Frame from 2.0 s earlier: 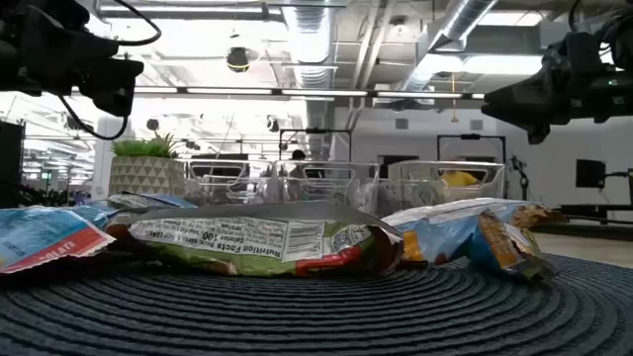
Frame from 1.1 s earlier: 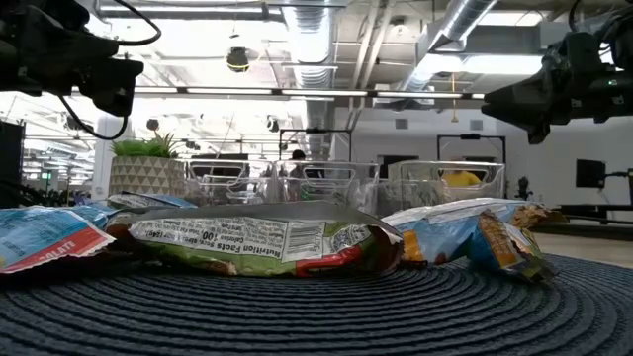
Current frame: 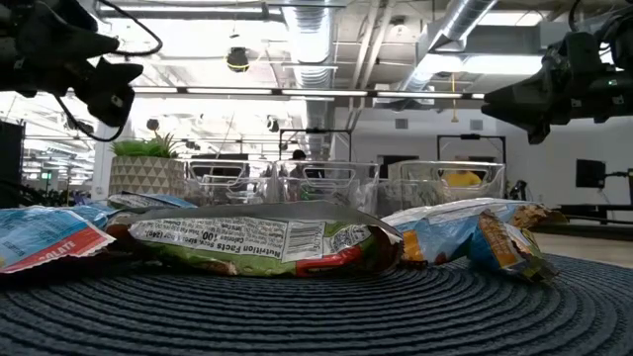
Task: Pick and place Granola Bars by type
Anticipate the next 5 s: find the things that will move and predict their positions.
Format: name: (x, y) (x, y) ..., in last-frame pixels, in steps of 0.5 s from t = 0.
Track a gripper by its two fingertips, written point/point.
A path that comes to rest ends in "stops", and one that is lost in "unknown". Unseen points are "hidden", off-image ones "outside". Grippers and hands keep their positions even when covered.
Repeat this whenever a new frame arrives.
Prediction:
blue and white granola bar: (151, 204) (151, 204) (151, 204) (151, 204) (151, 204) (151, 204) (151, 204) (152, 204) (174, 195) (233, 139) (302, 30)
robot's left gripper: (141, 70)/(120, 49) (141, 77)/(130, 46) (156, 111)/(154, 85) (193, 119)/(195, 100) (199, 149)/(194, 139) (182, 191)/(169, 187) (174, 226)/(159, 228) (170, 227)/(163, 228) (169, 225)/(166, 226) (231, 152)/(228, 150) (305, 38)/(305, 34)

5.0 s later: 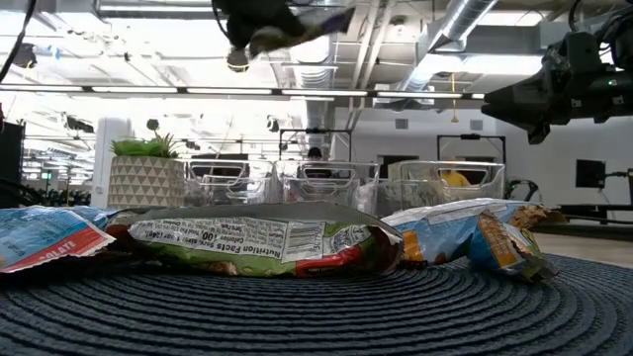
blue and white granola bar: (302, 30) (301, 45) (262, 106) (243, 132) (225, 157) (222, 183) (222, 198) stops
robot's left gripper: (305, 38)/(305, 34) (304, 53)/(305, 50) (263, 112)/(265, 112) (239, 128)/(241, 128) (223, 161)/(224, 162) (220, 194)/(220, 195) (222, 195)/(222, 196) (231, 184)/(231, 186) (265, 105)/(267, 103) (284, 36)/(284, 28) (258, 49)/(261, 35)

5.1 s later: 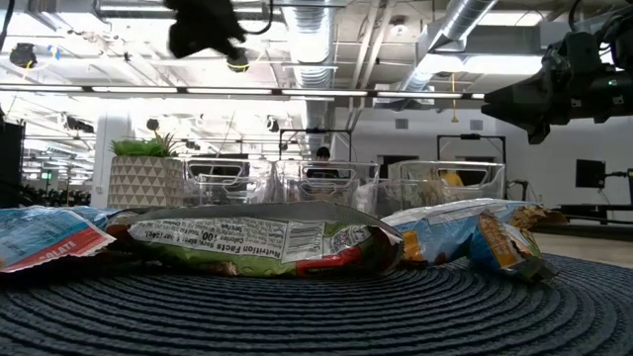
silver and green granola bar: (133, 218) (133, 218) (133, 218) (133, 218) (133, 218) (133, 218) (133, 218) (133, 218) (132, 218) (141, 216) (162, 210)
blue granola bar: (89, 220) (89, 220) (89, 220) (89, 220) (89, 220) (89, 220) (89, 220) (89, 220) (89, 220) (128, 221) (206, 223)
green granola bar with nutrition label: (255, 239) (255, 239) (255, 239) (255, 239) (255, 239) (255, 239) (255, 239) (255, 239) (255, 239) (295, 240) (376, 242)
blue granola bar with red ends: (42, 239) (42, 239) (42, 239) (42, 239) (42, 239) (42, 239) (42, 239) (42, 239) (42, 239) (66, 242) (116, 247)
light blue granola bar: (463, 228) (463, 228) (463, 228) (463, 228) (463, 228) (463, 228) (463, 228) (463, 228) (463, 228) (490, 229) (546, 229)
blue and orange granola bar: (507, 248) (507, 248) (507, 248) (507, 248) (507, 248) (507, 248) (507, 248) (507, 248) (507, 248) (537, 247) (596, 244)
robot's left gripper: (241, 58)/(245, 43) (143, 69)/(148, 54) (123, 82)/(139, 74) (112, 122)/(132, 120) (123, 170)/(143, 172) (115, 182)/(149, 186) (98, 226)/(135, 231) (96, 244)/(131, 247) (110, 245)/(125, 247) (136, 239)/(148, 239) (183, 230)/(192, 226)

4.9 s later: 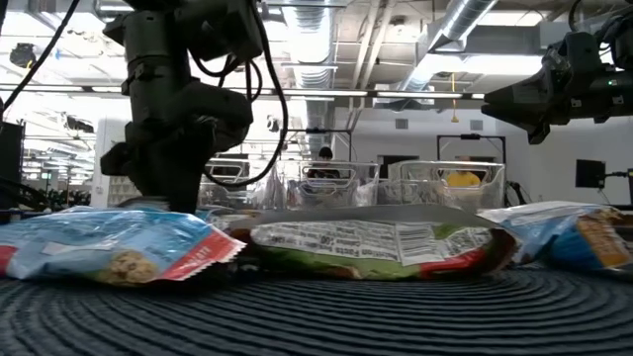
silver and green granola bar: (160, 213) (168, 202) (176, 191) (240, 96) (274, 51) (263, 81) (252, 108) (238, 130) (226, 164) (225, 176) (224, 188)
robot's left gripper: (177, 231)/(187, 228) (178, 230)/(182, 229) (198, 197)/(201, 196) (274, 89)/(276, 86) (290, 28)/(291, 25) (290, 60)/(291, 58) (253, 111)/(255, 111) (242, 131)/(242, 132) (223, 169)/(223, 170) (224, 185)/(223, 186) (227, 187)/(226, 187)

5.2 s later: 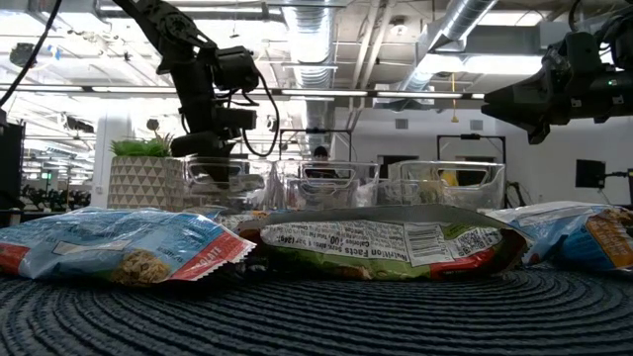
robot's left gripper: (228, 187)/(226, 188) (227, 185)/(224, 188) (251, 148)/(251, 150) (277, 80)/(277, 75) (264, 36)/(258, 28) (222, 42)/(207, 39) (222, 97)/(180, 101) (252, 115)/(202, 130) (262, 159)/(211, 178) (258, 205)/(205, 224) (261, 228)/(208, 247)

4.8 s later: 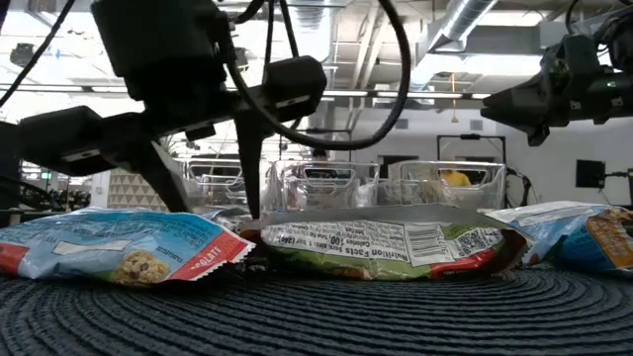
blue granola bar: (216, 223) (219, 223) (261, 178) (303, 132) (323, 74) (310, 67) (289, 87) (273, 101) (258, 115) (252, 134) (246, 153)
robot's left gripper: (258, 225)/(205, 244) (246, 234)/(207, 246) (232, 238)/(218, 242) (300, 160)/(293, 164) (336, 66)/(334, 69) (309, 65)/(309, 67) (287, 89)/(287, 92) (282, 94)/(283, 96) (257, 116)/(258, 118) (239, 134)/(239, 135) (243, 150)/(244, 152)

